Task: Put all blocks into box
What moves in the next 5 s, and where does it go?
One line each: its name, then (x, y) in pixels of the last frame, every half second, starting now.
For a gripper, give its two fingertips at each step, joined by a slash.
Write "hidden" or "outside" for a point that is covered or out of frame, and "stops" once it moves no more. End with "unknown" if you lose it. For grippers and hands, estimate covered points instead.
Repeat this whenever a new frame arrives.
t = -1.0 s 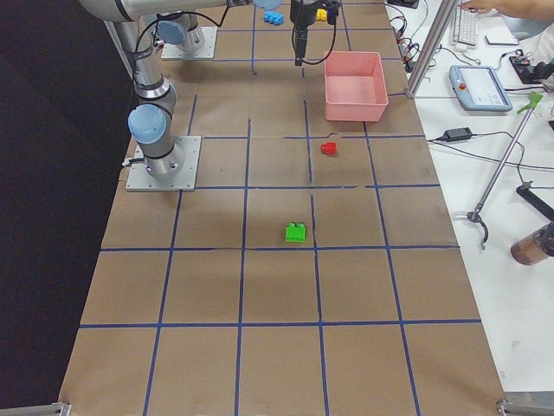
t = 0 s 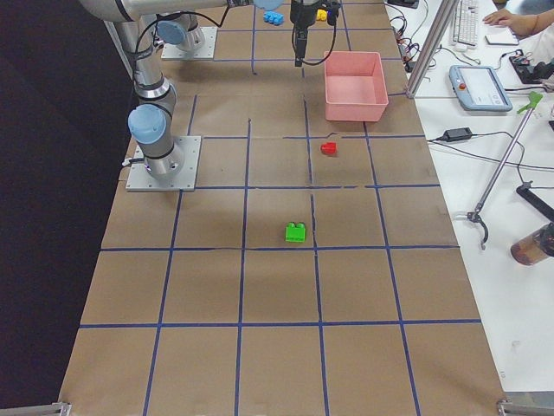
robot's left gripper: outside outside outside outside outside/(271, 7) (280, 6)/(273, 15) (283, 11)/(275, 18) (281, 16)/(272, 23) (278, 20)/(270, 26) stops
robot's right gripper: (299, 50)/(298, 66) (299, 50)/(298, 67) (299, 51)/(298, 67) (303, 62)/(304, 80) (309, 109)/(311, 132) (307, 173)/(307, 200) (307, 200)/(306, 225) (302, 211)/(303, 235) (298, 217)/(298, 241) (295, 222)/(294, 245) (295, 224)/(293, 245)

